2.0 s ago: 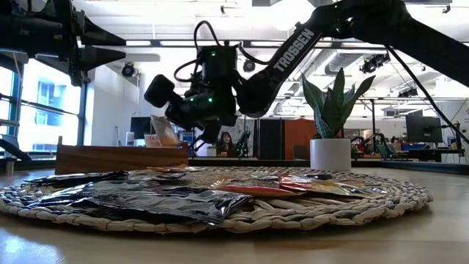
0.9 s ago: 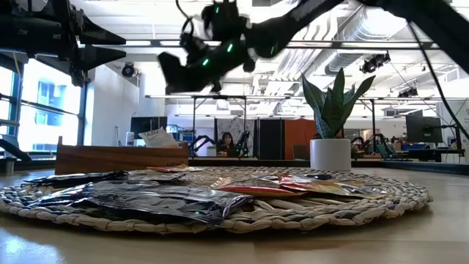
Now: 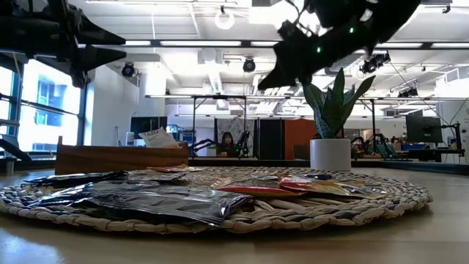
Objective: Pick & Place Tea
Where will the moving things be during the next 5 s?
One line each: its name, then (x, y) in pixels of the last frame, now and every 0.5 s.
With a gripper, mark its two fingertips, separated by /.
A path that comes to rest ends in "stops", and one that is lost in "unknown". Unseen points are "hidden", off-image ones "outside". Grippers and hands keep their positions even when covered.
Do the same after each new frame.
yellow and red tea packet: hidden hidden hidden hidden (236, 166) (228, 151) (191, 114) (162, 101) (138, 96) (130, 117) (126, 133)
robot's left gripper: (127, 55)/(127, 43) (127, 57)/(127, 46) (126, 58)/(127, 47) (126, 58)/(127, 47) (126, 58)/(127, 46) (126, 58)/(127, 46) (126, 58)/(127, 46) (126, 33)/(124, 19) (120, 4)/outside outside outside
robot's right gripper: (257, 88)/(257, 89) (228, 130)/(231, 130) (226, 162)/(229, 163) (227, 170)/(230, 170) (229, 173)/(229, 172) (231, 135)/(231, 135) (197, 102)/(197, 102) (176, 59)/(176, 59) (156, 46)/(156, 46) (135, 111)/(135, 111) (134, 113)/(134, 114)

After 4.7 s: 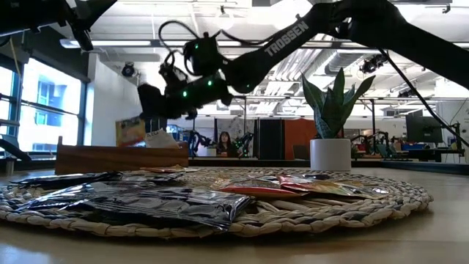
yellow and red tea packet: (131, 132) (123, 133) (124, 139) (125, 144) stops
yellow and red tea packet: (169, 169) (169, 169) (169, 169) (169, 169) (169, 169) (169, 169) (169, 169) (169, 169) (169, 169) (167, 169) (181, 169)
robot's left gripper: outside outside outside outside outside (120, 3)/outside (141, 50)/(139, 40) (175, 95)/(177, 89) (174, 158)/(178, 155) (178, 171)/(183, 170) (179, 171)/(180, 170)
robot's right gripper: (140, 114)/(140, 114) (132, 113)/(133, 113) (126, 105)/(131, 105) (167, 34)/(168, 33) (236, 43)/(233, 44) (239, 119)/(236, 117) (208, 107)/(206, 110) (213, 117)/(212, 120) (225, 131)/(223, 133) stops

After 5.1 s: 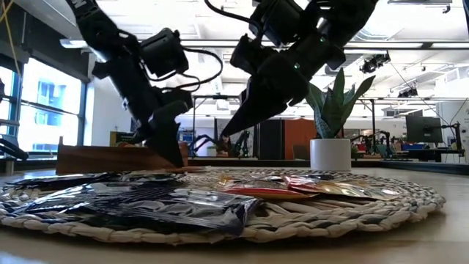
yellow and red tea packet: (185, 169) (186, 170) (186, 170) (185, 169) (186, 171) (187, 170) (189, 170) (191, 170) (192, 170) (187, 160) (153, 129)
yellow and red tea packet: (264, 190) (264, 190) (264, 189) (262, 189) (257, 191) (272, 188) (277, 188) (279, 190) (281, 192) (284, 193) (287, 192)
yellow and red tea packet: (340, 188) (340, 188) (341, 188) (342, 188) (344, 190) (349, 187) (353, 187) (358, 188) (365, 191) (371, 193) (371, 191)
round woven placemat: (220, 202) (220, 202) (220, 202) (222, 203) (224, 206) (223, 202) (224, 201) (227, 204) (230, 209) (233, 212) (233, 212)
robot's left gripper: (182, 167)/(182, 167) (183, 163)/(183, 163) (181, 166)/(186, 164) (182, 171)/(189, 168) (177, 164)/(184, 161) (185, 166)/(193, 160) (179, 167)/(187, 163) (187, 176)/(195, 171) (186, 176)/(188, 175) (177, 157)/(177, 157) (134, 111)/(134, 111)
robot's right gripper: (226, 132)/(224, 134) (227, 134)/(225, 136) (211, 154)/(211, 154) (214, 177)/(214, 177) (211, 173)/(211, 173) (211, 173)/(211, 173) (212, 173)/(212, 173) (212, 174)/(212, 174) (214, 176)/(214, 176) stops

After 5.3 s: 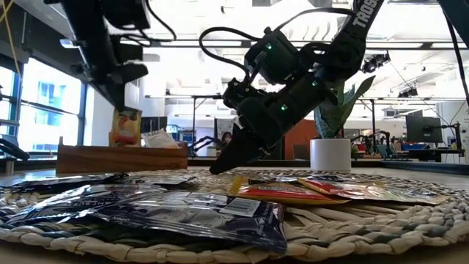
yellow and red tea packet: (125, 128) (129, 138) (127, 140) (125, 143) stops
yellow and red tea packet: (287, 192) (287, 192) (287, 192) (288, 192) (293, 193) (298, 194) (298, 191) (297, 184) (291, 175) (269, 144) (182, 97)
round woven placemat: (233, 212) (233, 212) (233, 212) (233, 212) (234, 213) (235, 213) (235, 213) (234, 211) (229, 207) (223, 203) (223, 203)
robot's left gripper: (123, 111)/(123, 111) (121, 128)/(121, 128) (119, 125)/(119, 125) (120, 125)/(121, 127) (122, 119)/(128, 122) (146, 106)/(152, 108) (220, 65)/(226, 48) (257, 186)/(269, 172) (270, 173)/(280, 160) (267, 125)/(267, 125) (157, 73)/(157, 73)
robot's right gripper: (216, 178)/(216, 178) (216, 178)/(216, 178) (216, 178)/(216, 178) (216, 178)/(216, 178) (205, 153)/(205, 154) (239, 53)/(232, 58) (343, 111)/(318, 117) (334, 202)/(333, 202) (323, 203)/(322, 203) (310, 95)/(303, 97) (303, 21)/(301, 23)

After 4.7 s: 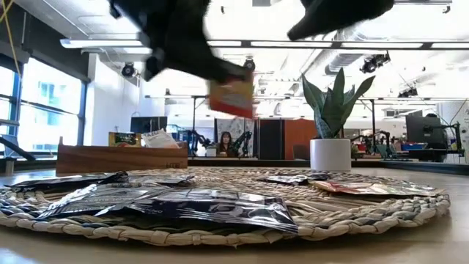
yellow and red tea packet: (232, 92) (139, 101) (129, 134) (128, 141) (126, 144) stops
yellow and red tea packet: (375, 188) (375, 188) (375, 188) (375, 188) (375, 188) (375, 188) (375, 188) (375, 188) (375, 188) (372, 185) (347, 167)
robot's left gripper: (224, 81)/(224, 81) (133, 90)/(133, 90) (129, 129)/(129, 129) (123, 138)/(123, 138) (121, 131)/(128, 133) (130, 111)/(136, 112) (180, 66)/(184, 59) (184, 90)/(189, 82) (187, 93)/(193, 85) stops
robot's right gripper: (296, 35)/(292, 37) (299, 31)/(298, 31) (278, 55)/(277, 55) (274, 60)/(274, 60) (276, 58)/(275, 59) (278, 57)/(277, 57) (332, 84)/(321, 92) (370, 171)/(365, 177) (366, 156)/(358, 160) (384, 199)/(374, 196) (378, 193)/(377, 193)

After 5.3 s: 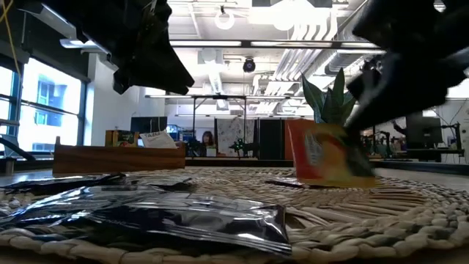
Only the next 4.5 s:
yellow and red tea packet: (330, 154) (303, 144) (277, 134) (250, 125) (234, 108) (210, 73) (179, 11) (179, 25) (181, 30) (180, 22)
robot's left gripper: (189, 91)/(195, 84) (245, 81)/(248, 71) (263, 114)/(269, 104) (262, 126)/(266, 120) (262, 124)/(263, 124) (223, 71)/(224, 71) (179, 13)/(179, 13) (192, 19)/(192, 19) (189, 30)/(189, 30) (188, 14)/(188, 14)
robot's right gripper: (349, 133)/(349, 133) (286, 117)/(286, 117) (279, 120)/(279, 120) (269, 108)/(269, 108) (270, 108)/(268, 108) (269, 86)/(268, 85) (251, 32)/(250, 37) (185, 16)/(186, 25) (179, 26)/(180, 31) (182, 28)/(183, 33)

